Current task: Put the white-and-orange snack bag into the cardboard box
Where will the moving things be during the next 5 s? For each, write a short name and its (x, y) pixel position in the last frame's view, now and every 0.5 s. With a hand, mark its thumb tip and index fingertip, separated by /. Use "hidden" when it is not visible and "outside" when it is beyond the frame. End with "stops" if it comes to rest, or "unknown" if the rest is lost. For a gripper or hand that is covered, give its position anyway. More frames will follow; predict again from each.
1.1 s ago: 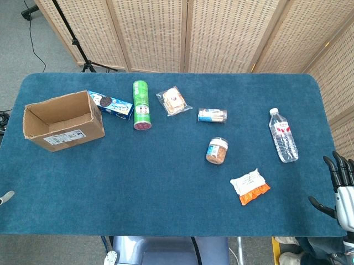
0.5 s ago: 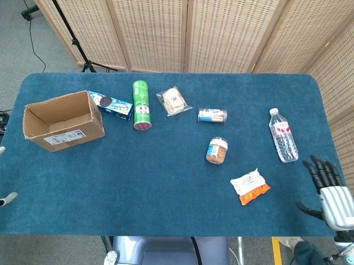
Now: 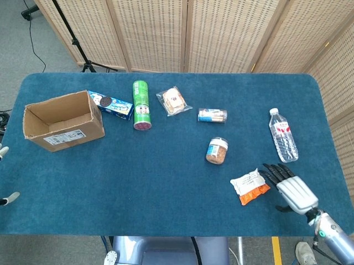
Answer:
white-and-orange snack bag: (250, 187) (250, 187) (246, 193) (216, 200) (170, 201) (156, 195) (159, 192) (159, 192) (159, 192) (159, 188) (147, 171)
left robot hand: (19, 194)/(8, 148) (20, 193)/(10, 148) (19, 193)/(8, 147) (19, 193)/(8, 148) (18, 192)/(8, 147) (24, 193)/(17, 148) (36, 196)/(35, 151) (80, 199)/(91, 165) (145, 203)/(157, 189) (167, 197)/(183, 184) (157, 178)/(169, 169)
right robot hand: (277, 208)/(260, 171) (264, 198)/(249, 172) (252, 194)/(246, 184) (225, 199)/(216, 189) (175, 200)/(165, 189) (172, 191)/(158, 170) (203, 174)/(184, 137) (266, 169)/(270, 128) (318, 186)/(340, 145) stops

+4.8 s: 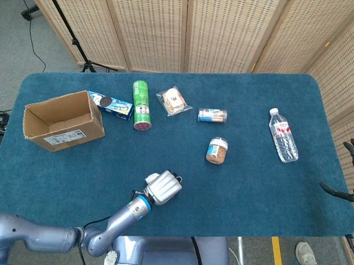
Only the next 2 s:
white-and-orange snack bag: (160, 184) (127, 153) (59, 112) (50, 108) (64, 118)
left robot hand: (169, 191)/(180, 181) (140, 159)/(153, 151) (64, 118)/(70, 106) (49, 107)/(52, 87) (62, 113)/(63, 63)
right robot hand: (321, 184)/(344, 144) (319, 185)/(340, 144) (315, 186)/(335, 145) stops

